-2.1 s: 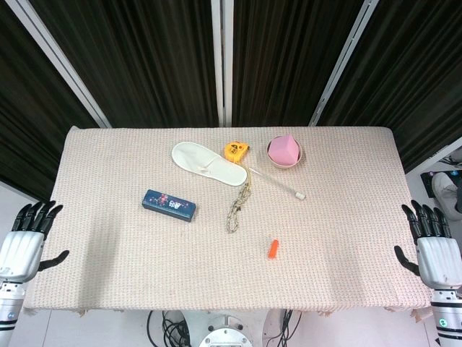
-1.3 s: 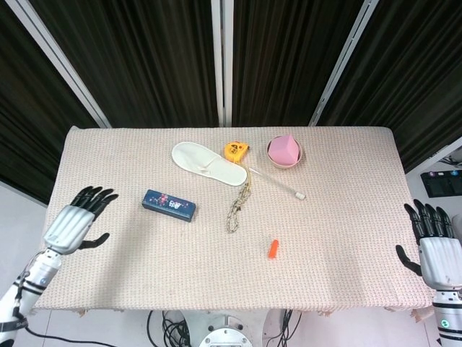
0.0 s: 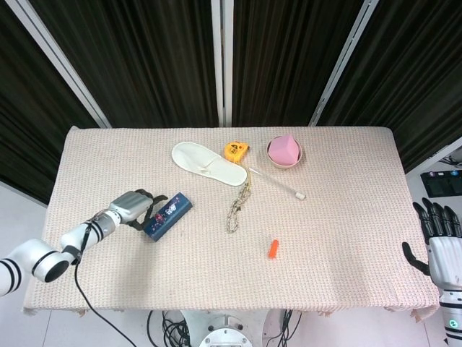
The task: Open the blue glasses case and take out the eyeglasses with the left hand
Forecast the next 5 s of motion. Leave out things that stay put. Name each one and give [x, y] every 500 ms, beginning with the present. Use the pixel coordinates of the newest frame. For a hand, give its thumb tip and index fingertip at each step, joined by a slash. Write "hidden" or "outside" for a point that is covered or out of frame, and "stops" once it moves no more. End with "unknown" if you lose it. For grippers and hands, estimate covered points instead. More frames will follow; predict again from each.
blue glasses case: [167, 217] [167, 217] [167, 217] [167, 217] [161, 217] [152, 219] [148, 221] stops
left robot hand: [147, 224]/[167, 197] [159, 214]/[180, 184] [190, 230]/[214, 206] [181, 224]/[205, 202] [164, 215]/[182, 189] [144, 225]/[155, 193] [141, 232]/[150, 196] [146, 233]/[153, 197] [148, 232]/[154, 201] stops

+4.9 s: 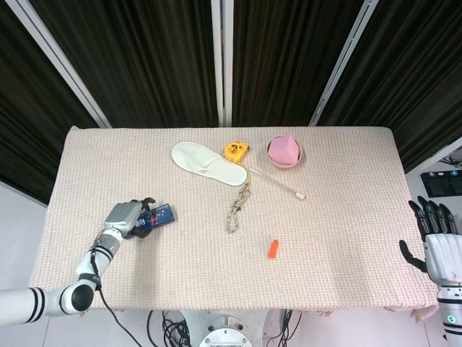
left robot hand: [150, 231]/[154, 202] [149, 231]/[155, 201] [148, 230]/[155, 202] [152, 224]/[156, 204] [152, 223]/[155, 202] [156, 226]/[151, 194] [158, 225]/[155, 188] [157, 223]/[153, 189] [146, 210]/[145, 180] [145, 201]/[148, 169] [169, 232]/[184, 201]

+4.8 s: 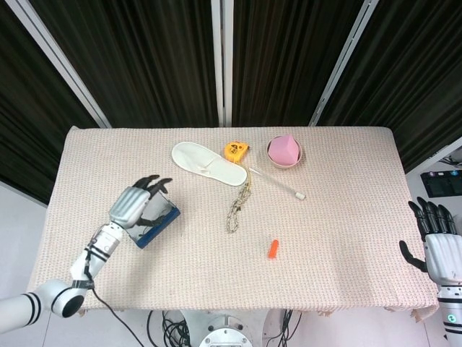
blue glasses case: [147, 217] [147, 217] [147, 217] [147, 217] [140, 218] [136, 218] [133, 229] [132, 240] [134, 251] [136, 259] [136, 259]
thin-framed eyeglasses: [155, 223] [155, 223] hidden hidden [149, 220] [147, 219] [142, 222] [139, 229] [138, 237] [137, 244] [137, 244]
left robot hand: [163, 217]/[172, 179] [175, 249]/[199, 225] [169, 238]/[180, 225] [167, 230]/[177, 215] [166, 221]/[168, 205] [160, 212]/[159, 196] [144, 214]/[143, 197] [135, 223]/[134, 207] [129, 230]/[127, 218] [130, 235]/[132, 217] [137, 241]/[152, 204]

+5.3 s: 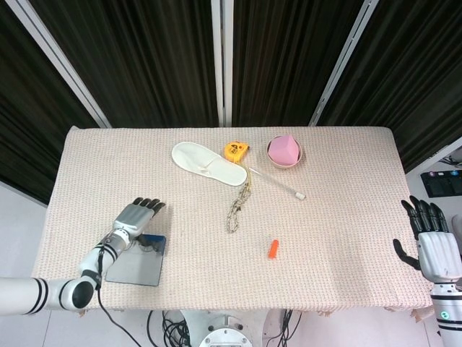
blue glasses case: [136, 259] [144, 250] [145, 242] [145, 242] [145, 242] [145, 242] [145, 241] [148, 232] [152, 226] [151, 223] [149, 219]
thin-framed eyeglasses: [137, 244] [139, 236] [136, 232] [136, 232] [136, 232] [136, 232] [136, 231] [141, 221] [147, 222] [150, 232] [149, 230]
left robot hand: [148, 244]/[165, 205] [150, 231]/[163, 191] [142, 223]/[152, 184] [133, 228]/[138, 207] [134, 231]/[136, 213] [133, 231]/[134, 216] [134, 228]/[136, 217] [139, 220]/[140, 208] [145, 214]/[146, 201] [145, 213]/[147, 199] [145, 211]/[147, 184]

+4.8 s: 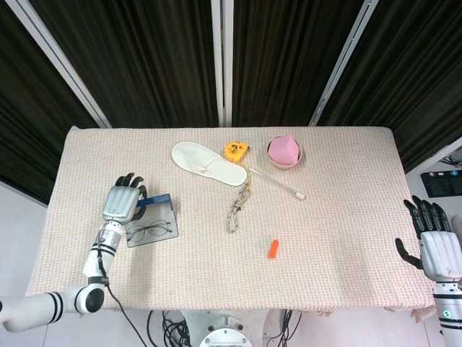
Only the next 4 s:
thin-framed eyeglasses: [149, 231] [149, 229] [149, 229] [149, 229] [147, 231] [150, 231] [165, 240] [174, 262] [174, 268]
left robot hand: [144, 210]/[145, 197] [147, 216]/[148, 178] [148, 234]/[150, 213] [144, 236]/[147, 218] [146, 235]/[146, 225] [151, 236]/[149, 228] [166, 246]/[164, 240] [175, 267]/[176, 253] [171, 269]/[183, 228]

